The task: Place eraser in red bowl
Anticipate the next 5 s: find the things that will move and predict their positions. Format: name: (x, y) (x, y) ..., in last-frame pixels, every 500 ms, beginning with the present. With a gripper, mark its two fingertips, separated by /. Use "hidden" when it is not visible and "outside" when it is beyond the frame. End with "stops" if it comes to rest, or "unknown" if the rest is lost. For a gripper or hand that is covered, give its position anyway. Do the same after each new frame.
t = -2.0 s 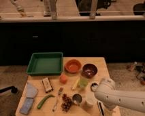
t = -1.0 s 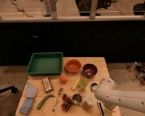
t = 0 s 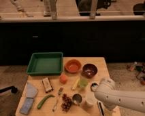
robot's right gripper: (116, 102)/outside (116, 102)/outside (116, 102)/outside (116, 102)/outside (117, 102)/outside (118, 103)/outside (111, 104)/outside (99, 102)/outside (89, 99)/outside (84, 97)/outside (84, 97)/outside

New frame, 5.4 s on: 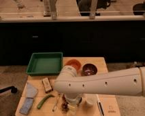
robot's right gripper: (83, 97)/outside (76, 97)/outside (67, 97)/outside (61, 97)/(48, 114) (56, 93)/(42, 109) (54, 90)/(41, 105) (52, 87)/(40, 102) (52, 87)/(40, 102) (53, 89)/(40, 103) (55, 93)/(40, 104) (53, 91)/(38, 100)

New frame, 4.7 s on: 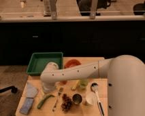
whiteboard eraser: hidden (47, 85) (47, 85) (47, 85) (47, 85) (47, 85) (46, 86) (47, 85) (47, 85) (48, 83) (49, 79)
robot's right gripper: (55, 93)/(40, 103) (52, 90)/(37, 99) (51, 88)/(37, 97) (53, 87)/(39, 94) (52, 87)/(39, 94) (49, 88)/(44, 91) (47, 90)/(46, 90) (47, 90)/(46, 90) (47, 90)/(46, 90) (47, 89)/(46, 89) (49, 84)/(48, 85)

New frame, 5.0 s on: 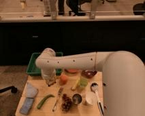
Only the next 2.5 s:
whiteboard eraser: (49, 79) (52, 73) (57, 70) (61, 69) (61, 68) (61, 66)
robot's right gripper: (49, 84)/(48, 85) (51, 78)/(50, 79) (59, 74)/(58, 74) (61, 73)/(60, 74) (61, 73)/(60, 74) (60, 71)/(59, 71)

